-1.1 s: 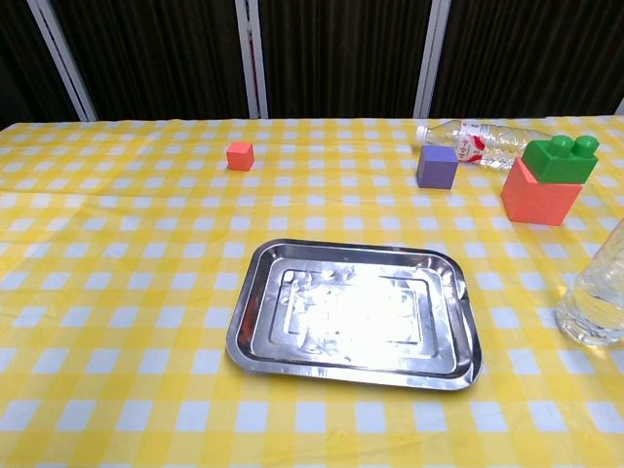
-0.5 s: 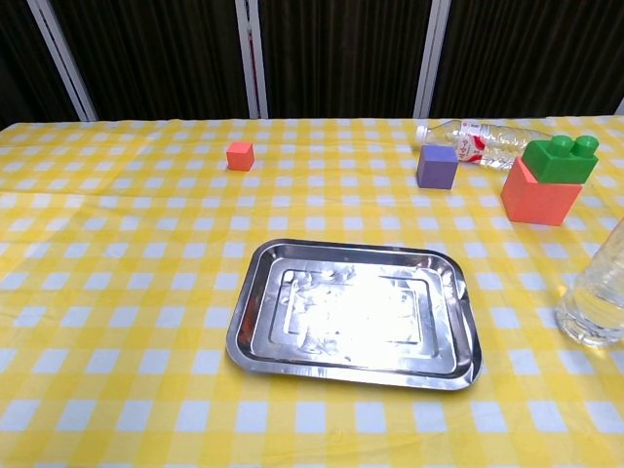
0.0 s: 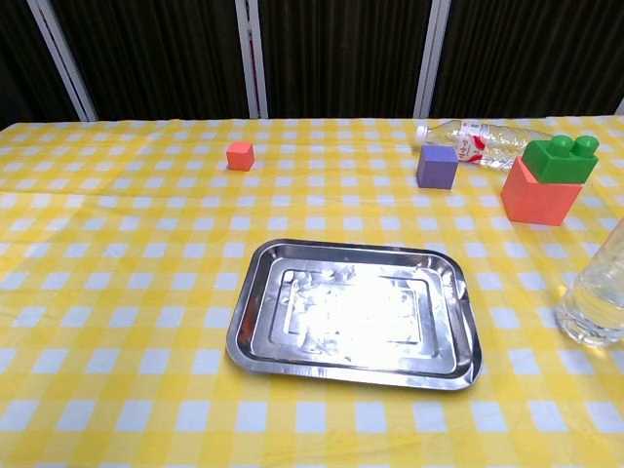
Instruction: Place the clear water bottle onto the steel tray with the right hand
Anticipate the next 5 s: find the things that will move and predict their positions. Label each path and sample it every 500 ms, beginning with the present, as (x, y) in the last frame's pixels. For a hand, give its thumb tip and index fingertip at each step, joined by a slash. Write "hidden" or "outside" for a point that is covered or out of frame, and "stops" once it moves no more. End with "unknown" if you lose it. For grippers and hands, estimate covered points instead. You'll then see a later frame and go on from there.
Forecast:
clear water bottle with white and green cap: (614, 268) (614, 268) (615, 266) (612, 240) (599, 228) (573, 183) (564, 47) (564, 156) (551, 156) (530, 45) (565, 153)
right robot hand: outside (620, 294)/(605, 222) (605, 297)/(595, 251) (599, 273)/(588, 227) (569, 284)/(559, 220) (529, 257)/(524, 183) (541, 97)/(520, 39) (527, 230)/(514, 164) (514, 235)/(502, 172) (509, 95)/(490, 21) (529, 235)/(512, 168)

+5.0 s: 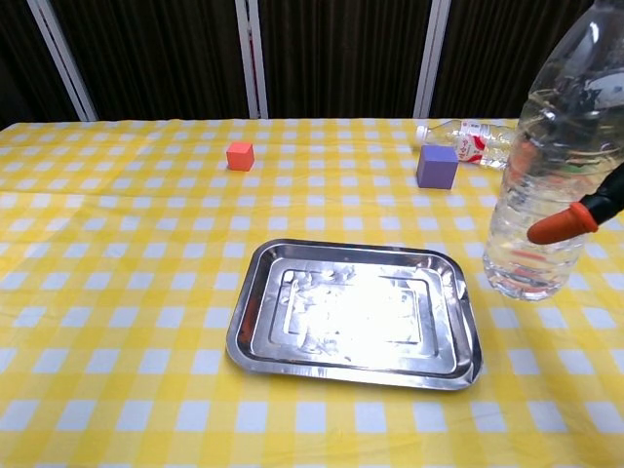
clear water bottle with white and green cap: (565, 153) (620, 180) hidden (405, 158) (568, 170) (590, 219) (461, 227) (413, 224) (398, 250) (388, 262) (402, 258)
right robot hand: (529, 235)/(512, 168) (622, 200)/(622, 146) outside (353, 248)/(352, 181) (543, 227)/(535, 170) (565, 275)/(550, 211) (418, 307)/(413, 244) (373, 295)/(378, 240) (362, 316)/(368, 256) (372, 336)/(369, 254) (445, 327)/(431, 219)

